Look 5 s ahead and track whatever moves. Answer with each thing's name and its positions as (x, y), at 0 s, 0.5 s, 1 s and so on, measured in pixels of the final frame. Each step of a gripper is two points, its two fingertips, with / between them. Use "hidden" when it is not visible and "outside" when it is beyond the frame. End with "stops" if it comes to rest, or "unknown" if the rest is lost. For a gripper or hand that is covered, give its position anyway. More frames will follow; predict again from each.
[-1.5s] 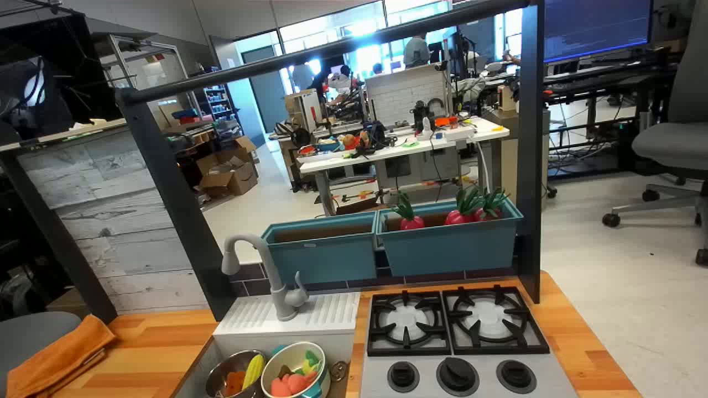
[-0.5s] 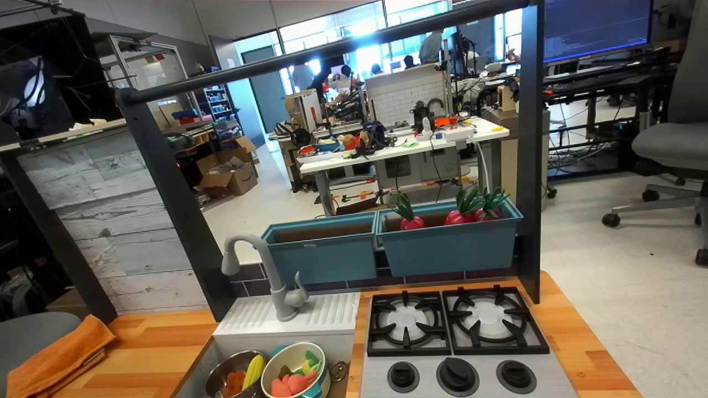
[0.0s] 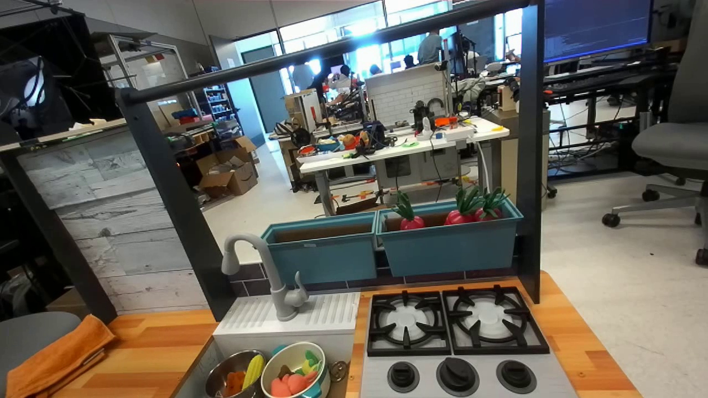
orange cloth: (60, 360) (60, 360) (60, 360) (60, 360) (60, 360) (60, 360) (60, 360) (59, 361) (55, 363) (131, 358) (168, 354)
gripper: outside (1, 280)/outside (49, 310)/(18, 305) (59, 325)/(28, 321) (69, 328)/(23, 328) (74, 333)/(28, 332) (73, 332)/(28, 336) (96, 346)/(55, 350) (99, 368)/(58, 373) (153, 386)/(121, 386) (176, 344)/(146, 342)

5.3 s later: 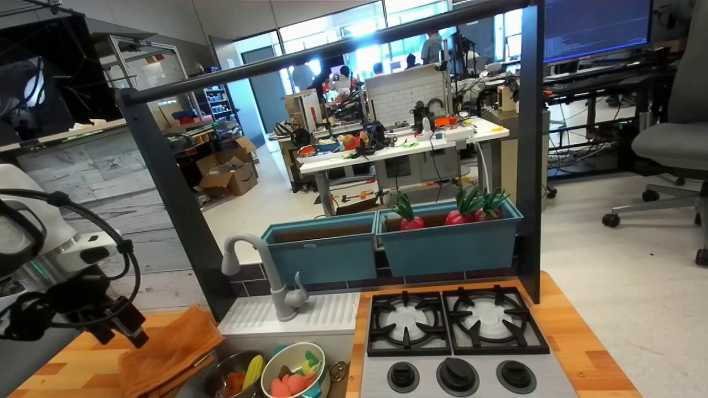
orange cloth: (168, 354) (168, 354) (159, 355) (149, 357) (122, 358) (126, 353) (148, 350) (110, 355) (90, 357) (145, 352) (132, 353)
gripper: (143, 342)/(111, 340) (140, 347)/(108, 345) (170, 366)/(142, 365) (170, 372)/(142, 370) (115, 393)/(82, 392) (132, 372)/(104, 368) (171, 376)/(148, 369) (115, 381)/(85, 380) (95, 375)/(63, 379) (153, 364)/(130, 364) (153, 371)/(128, 373)

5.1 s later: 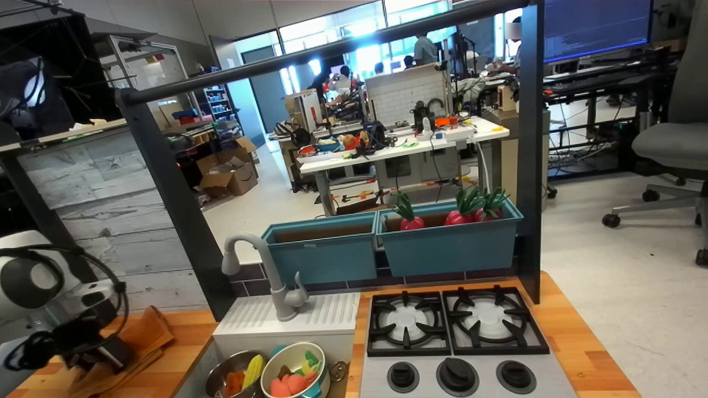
orange cloth: (120, 354) (66, 362) (111, 360) (164, 357) (166, 351) (155, 345) (139, 341) (85, 353) (42, 368) stops
gripper: (130, 377)/(104, 379) (75, 387)/(42, 393) (114, 379)/(90, 381) (179, 377)/(164, 373) (125, 380)/(103, 378) (91, 380)/(64, 378) (163, 362)/(147, 351) (138, 368)/(115, 359) outside outside outside/(6, 397)

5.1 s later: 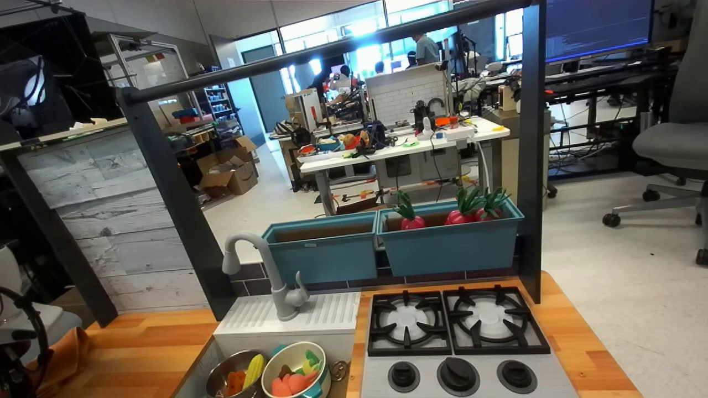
orange cloth: (40, 371) (117, 354) (153, 358) (97, 360) (117, 356) stops
gripper: outside/(11, 393) (120, 375)/(118, 371) outside/(145, 396) outside (124, 366)/(95, 366) (121, 334)/(92, 337) (182, 368)/(163, 362) (236, 386)/(215, 378) (243, 378)/(234, 377) (248, 374)/(243, 373) (241, 371)/(241, 371)

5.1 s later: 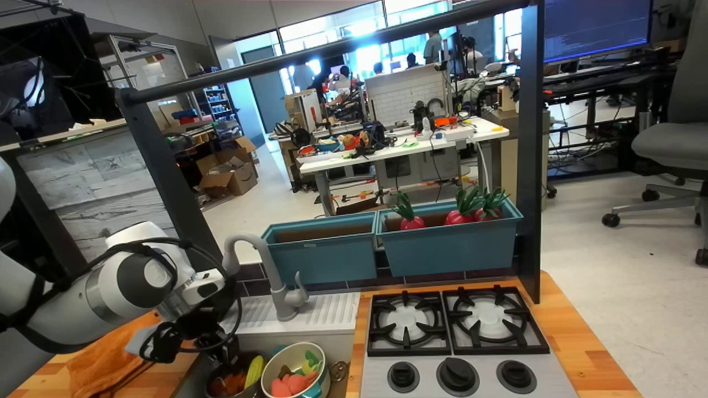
orange-brown plush toy: (229, 383) (197, 339) (178, 306) (190, 315) (194, 318) (194, 318) hidden hidden hidden hidden hidden
gripper: (238, 369)/(238, 369) (196, 326)/(196, 326) (170, 290)/(167, 290) (185, 307)/(167, 306) (202, 358)/(174, 357) (216, 367)/(187, 367) (236, 378)/(215, 378) (247, 379)/(238, 378) (258, 382)/(244, 382) (257, 380)/(247, 380) (253, 375)/(252, 375)

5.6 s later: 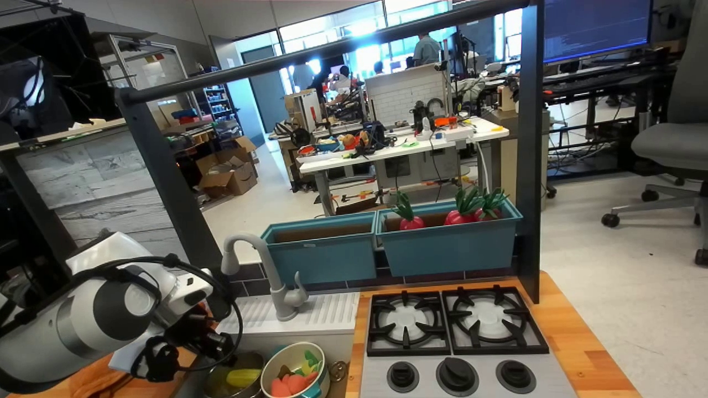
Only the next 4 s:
pink plush toy: (291, 385) (292, 385) (293, 385) (294, 385) (294, 386) (294, 387) (292, 385) (288, 379) (283, 372)
gripper: (234, 363)/(228, 362) (245, 379)/(222, 375) (245, 387)/(216, 380) (271, 361)/(246, 349) (310, 383)/(290, 365) (302, 385)/(281, 364) (302, 388)/(282, 368) (301, 394)/(290, 382) (289, 373)/(285, 370)

